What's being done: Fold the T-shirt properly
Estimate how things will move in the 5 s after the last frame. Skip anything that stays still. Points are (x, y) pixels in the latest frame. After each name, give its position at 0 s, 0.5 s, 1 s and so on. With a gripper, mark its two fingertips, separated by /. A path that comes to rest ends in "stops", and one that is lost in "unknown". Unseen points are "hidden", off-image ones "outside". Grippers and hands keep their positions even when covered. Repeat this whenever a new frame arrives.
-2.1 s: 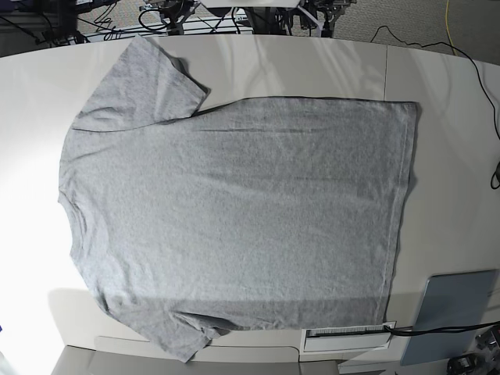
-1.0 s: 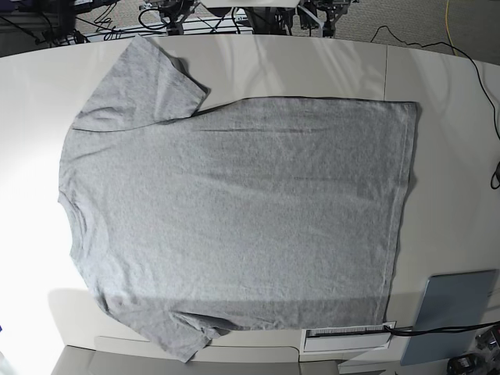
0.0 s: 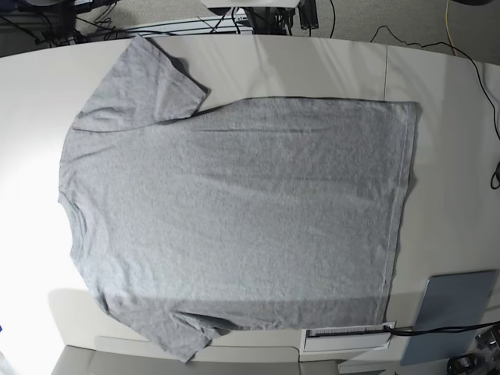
grey T-shirt: (230, 206) (230, 206) (230, 207) (229, 208) (228, 209) (228, 209) (228, 209) (228, 210) (229, 211) (225, 200) (219, 175)
robot's left gripper: outside (399, 78)/(383, 59) (398, 117)/(384, 96) (402, 137)/(389, 117) (390, 125)/(389, 124) (389, 124)/(389, 123) (390, 124)/(389, 123) (390, 124)/(389, 123) (391, 126)/(390, 124) (391, 116)/(390, 114) (386, 78)/(385, 77)
robot's right gripper: outside (67, 36)/(60, 42) (52, 52)/(45, 58) (52, 63)/(45, 69) (68, 61)/(59, 75) (86, 84)/(82, 99) (100, 72)/(98, 87) (116, 82)/(113, 97) (121, 99)/(120, 109) (107, 89)/(107, 91) (94, 57)/(93, 59)

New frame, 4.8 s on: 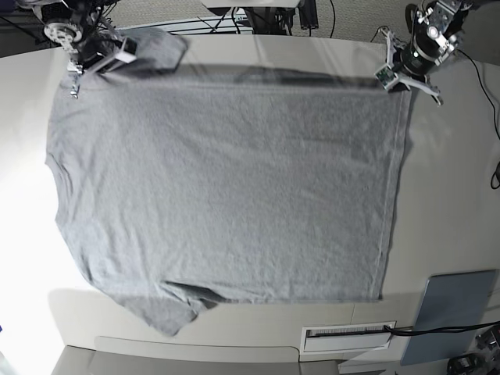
grey T-shirt: (220, 182) (218, 166) (226, 159) (226, 181) (226, 191) (225, 196) (224, 197) (224, 198) (224, 192) (224, 179) (228, 159)
robot's left gripper: (386, 89)/(385, 88) (387, 63)/(386, 61) (398, 53)/(397, 52) (412, 112)/(411, 111) (400, 139)/(399, 138) (408, 163)/(406, 162) (413, 170)/(398, 159) (399, 154)/(399, 154) (392, 149)/(392, 149) (386, 118)/(386, 118) (396, 74)/(396, 74)
robot's right gripper: (95, 69)/(95, 71) (93, 47)/(92, 49) (91, 55)/(90, 57) (86, 118)/(85, 120) (88, 155)/(87, 157) (102, 164)/(102, 166) (101, 162)/(96, 173) (91, 167)/(91, 167) (91, 141)/(91, 141) (84, 102)/(83, 102) (87, 58)/(86, 58)

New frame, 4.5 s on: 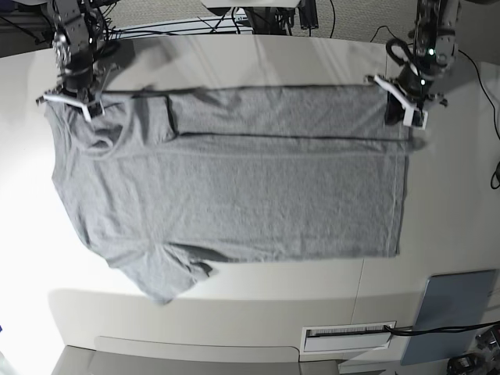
grey T-shirt: (224, 179) (228, 159) (233, 139) (234, 131) stops
robot's left gripper: (386, 118)/(386, 118) (396, 74)/(396, 74) (414, 101)/(413, 100) (436, 170)/(419, 167) (417, 203)/(402, 202) (402, 207)/(389, 206) (393, 205)/(391, 205) (392, 205)/(390, 204) stops
robot's right gripper: (84, 102)/(83, 102) (87, 58)/(86, 58) (70, 90)/(69, 90) (90, 138)/(70, 146) (89, 164)/(68, 170) (89, 164)/(68, 170) (95, 206)/(77, 213) (131, 237)/(115, 241) (131, 225)/(115, 227) (139, 223)/(138, 223) (125, 234)/(124, 234)

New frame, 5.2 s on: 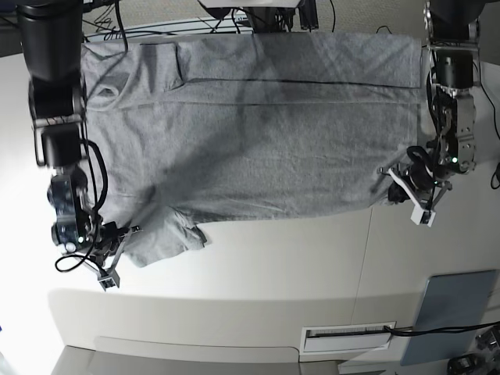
grey T-shirt: (232, 133) (237, 113) (239, 96) (234, 89) (234, 87) (235, 87) (239, 86) (258, 89) (258, 92) (231, 91) (223, 91)
robot's left gripper: (393, 202)/(390, 201) (406, 177)/(404, 177) (415, 145)/(412, 144) (410, 110)/(408, 110) (411, 107)/(409, 106) (423, 108)/(402, 103) (419, 100)/(400, 98) (434, 110)/(430, 110) (393, 111)/(388, 110) (298, 102)/(293, 100) (255, 106)/(250, 104)
robot's right gripper: (118, 241)/(117, 241) (94, 200)/(93, 201) (78, 136)/(77, 136) (75, 88)/(74, 89) (72, 73)/(71, 73) (79, 67)/(67, 75) (80, 82)/(67, 90) (89, 91)/(76, 99) (88, 109)/(75, 117) stops

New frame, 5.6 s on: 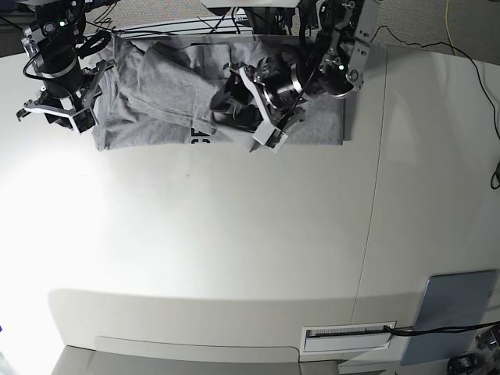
robot's left gripper: (235, 124)/(213, 111) (248, 87)/(229, 67) (242, 70)/(225, 48) (234, 74)/(217, 51) (235, 64)/(223, 49) (223, 60)/(222, 58) (205, 75)/(203, 72) (228, 115)/(213, 94) (355, 161)/(333, 150) (389, 139)/(368, 130) (389, 140)/(368, 131)
robot's right gripper: (86, 111)/(73, 118) (67, 107)/(53, 113) (58, 93)/(45, 99) (58, 93)/(45, 99) (58, 93)/(45, 99) (58, 93)/(45, 99) (58, 93)/(45, 99) (60, 96)/(46, 103) (68, 84)/(38, 94) (107, 67)/(83, 70) (137, 70)/(114, 73)

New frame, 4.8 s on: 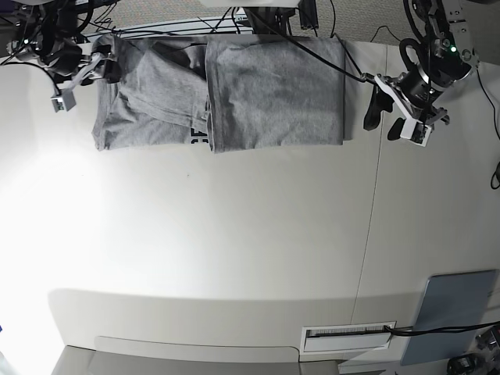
grey T-shirt: (220, 92) (221, 92) (206, 93) (168, 94) (195, 95) (235, 92) (252, 91) (251, 91) (253, 92) (262, 94) (267, 92)
robot's left gripper: (389, 140)/(368, 131) (389, 140)/(368, 131) (389, 140)/(368, 130) (389, 139)/(368, 130) (388, 131)/(367, 122) (388, 129)/(367, 120) (401, 119)/(379, 111) (367, 91)/(367, 91) (315, 88)/(314, 87) (303, 91)/(303, 90) (305, 100)/(304, 99)
robot's right gripper: (124, 69)/(100, 71) (147, 74)/(124, 78) (141, 82)/(133, 83) (87, 95)/(84, 96) (175, 104)/(171, 105) (255, 78)/(251, 80) (274, 81)/(271, 83) (272, 89)/(269, 92) (270, 92)/(267, 94) (298, 94)/(295, 97) (309, 74)/(307, 77)

